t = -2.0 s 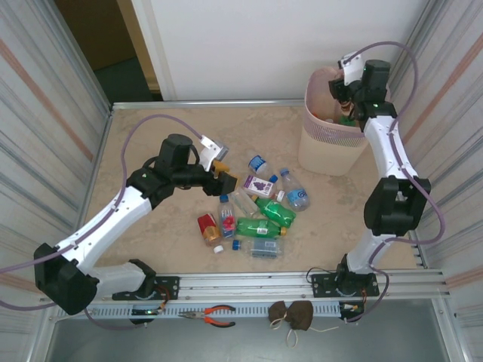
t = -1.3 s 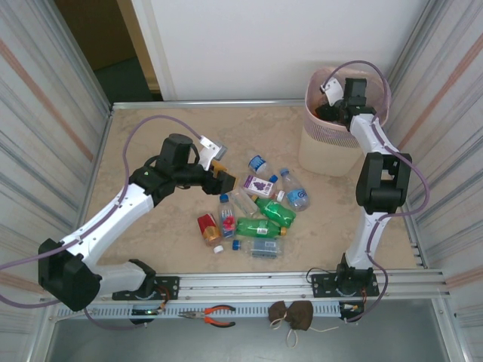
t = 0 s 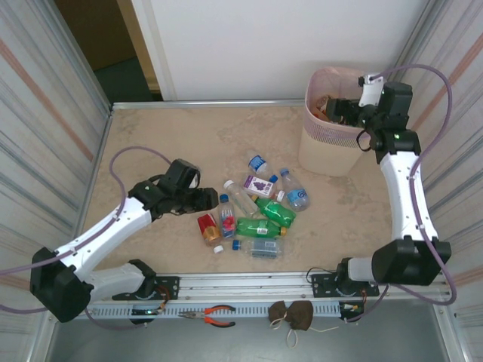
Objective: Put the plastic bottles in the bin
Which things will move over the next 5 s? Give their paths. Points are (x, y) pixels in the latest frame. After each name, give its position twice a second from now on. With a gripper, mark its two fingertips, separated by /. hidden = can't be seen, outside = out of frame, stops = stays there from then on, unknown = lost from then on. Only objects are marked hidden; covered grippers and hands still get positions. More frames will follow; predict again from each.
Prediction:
amber bottle with red label: (210, 231) (210, 231) (210, 232) (208, 232) (208, 219) (213, 190) (219, 178) (222, 175) (231, 166) (250, 145) (321, 96)
robot's left gripper: (199, 204)/(216, 201) (192, 222)/(213, 213) (197, 227)/(216, 218) (199, 229)/(214, 222) (197, 212)/(211, 206) (210, 173)/(220, 177) (222, 159)/(227, 172) (228, 155)/(231, 171) (228, 154)/(231, 171) (209, 145)/(219, 168) (206, 150)/(217, 171)
robot's right gripper: (331, 102)/(358, 100) (331, 110)/(359, 108) (329, 111)/(357, 108) (323, 115)/(351, 110) (304, 126)/(330, 118) (267, 156)/(284, 143) (232, 187)/(239, 164) (222, 193)/(225, 176) (222, 191)/(224, 177) (236, 169)/(242, 157) (313, 99)/(325, 99)

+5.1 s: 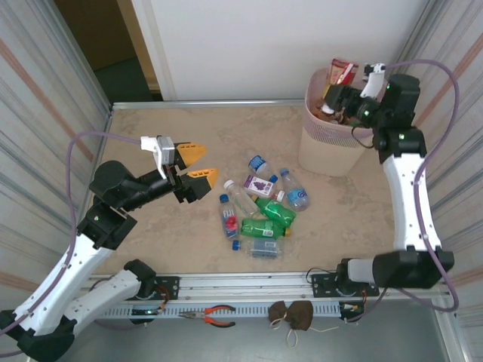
amber bottle with red label: (337, 85) (341, 87) (322, 102) (320, 108) stops
blue-capped bottle with red flower label: (229, 218) (229, 218) (229, 218) (229, 218) (229, 218) (229, 218) (229, 218) (226, 218) (219, 218) (215, 220) (212, 221)
robot's left gripper: (206, 150)/(217, 171) (209, 153)/(219, 172) (213, 156)/(224, 173) (214, 157)/(225, 172) (218, 167)/(230, 173) (215, 195)/(230, 196) (219, 210)/(235, 209) (218, 218)/(236, 217) (207, 222)/(223, 222) (205, 231)/(223, 231) (206, 235)/(222, 235)
robot's right gripper: (327, 90)/(339, 92) (333, 89)/(343, 96) (312, 109)/(321, 116) (313, 109)/(327, 120) (323, 99)/(339, 110) (337, 101)/(354, 112) (341, 112)/(358, 123) stops

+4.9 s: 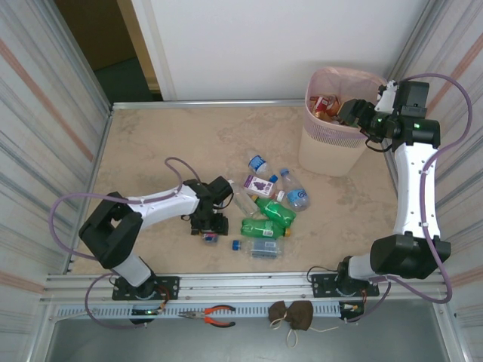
blue-capped bottle with red flower label: (212, 222) (211, 219) (225, 190) (238, 176) (245, 181) (246, 182) (247, 178) (282, 149) (339, 104) (355, 104) (361, 115)
robot's left gripper: (205, 234)/(222, 235) (206, 232)/(219, 233) (221, 205)/(234, 208) (244, 186)/(250, 196) (253, 190)/(253, 203) (254, 192)/(253, 206) (252, 184)/(253, 205) (235, 178)/(240, 204) (234, 178)/(240, 203) stops
robot's right gripper: (342, 113)/(358, 124) (342, 114)/(358, 125) (326, 114)/(341, 123) (278, 135)/(288, 127) (254, 158)/(255, 142) (244, 161)/(244, 151) (246, 158)/(246, 151) (283, 115)/(287, 110) (359, 68)/(367, 69) (367, 83)/(376, 84) (356, 107)/(364, 107)

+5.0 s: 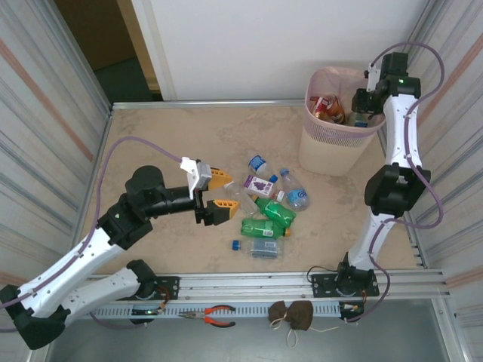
white-capped clear bottle with lime label: (241, 198) (241, 198) (241, 198) (241, 198) (241, 198) (241, 198) (242, 199) (240, 197) (238, 185) (237, 167) (241, 166)
robot's left gripper: (232, 181)/(239, 205) (229, 182)/(237, 205) (228, 181)/(236, 204) (229, 178)/(242, 192) (217, 183)/(235, 181) (218, 188)/(234, 179) (222, 192)/(234, 182) (227, 190)/(234, 183) (218, 173)/(226, 166) (224, 143)/(230, 141) (233, 136)/(234, 143)
robot's right gripper: (356, 107)/(364, 107) (357, 103)/(365, 103) (349, 97)/(365, 98) (355, 93)/(369, 94) (347, 115)/(362, 117) (347, 126)/(361, 128) (346, 125)/(360, 126) (345, 124)/(359, 126) (338, 124)/(351, 125) (298, 131)/(308, 128) (264, 158)/(268, 142)

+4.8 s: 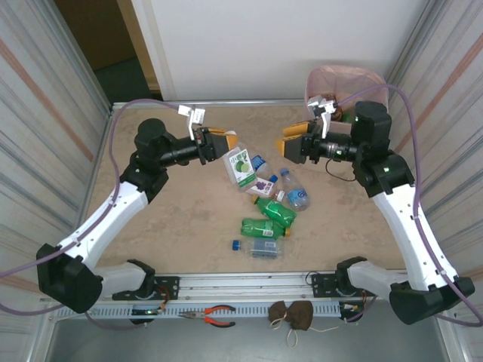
white-capped clear bottle with lime label: (239, 164) (243, 171) (244, 175) (261, 152) (324, 92) (354, 91) (351, 106) (350, 114) stops
robot's left gripper: (233, 136)/(236, 139) (242, 145)/(239, 157) (243, 150)/(239, 163) (225, 140)/(227, 169) (212, 142)/(220, 169) (214, 143)/(221, 169) (215, 143)/(223, 167) (215, 143)/(223, 166) (216, 144)/(226, 165) (214, 155)/(227, 160) (204, 207)/(216, 195)
robot's right gripper: (277, 142)/(284, 132) (250, 174)/(250, 153) (242, 180)/(241, 168) (252, 160)/(253, 149) (327, 84)/(335, 83) (351, 86)/(360, 90) (344, 114)/(353, 116) (336, 122)/(347, 125) (339, 117)/(355, 121) (341, 102)/(360, 105) (334, 109)/(353, 111)

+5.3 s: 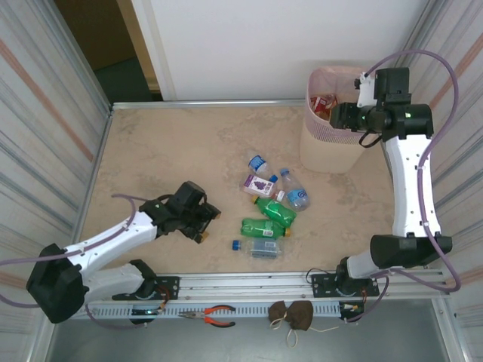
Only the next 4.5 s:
blue-capped clear bottle with dark blue label: (259, 247) (259, 247) (259, 247) (259, 248) (252, 232) (242, 201) (233, 175) (234, 179) (236, 190) (237, 190)
robot's left gripper: (208, 232)/(218, 218) (221, 251)/(229, 233) (234, 251)/(241, 237) (236, 246)/(240, 238) (228, 232)/(230, 224) (217, 190)/(221, 184) (215, 145)/(218, 145) (219, 151)/(218, 160) (223, 165)/(221, 177) (222, 153)/(220, 178)
robot's right gripper: (336, 117)/(355, 119) (337, 120)/(355, 122) (330, 120)/(348, 121) (328, 119)/(346, 120) (331, 120)/(349, 120) (310, 130)/(324, 128) (267, 147)/(277, 137) (240, 183)/(242, 158) (231, 197)/(228, 179) (231, 195)/(230, 179)

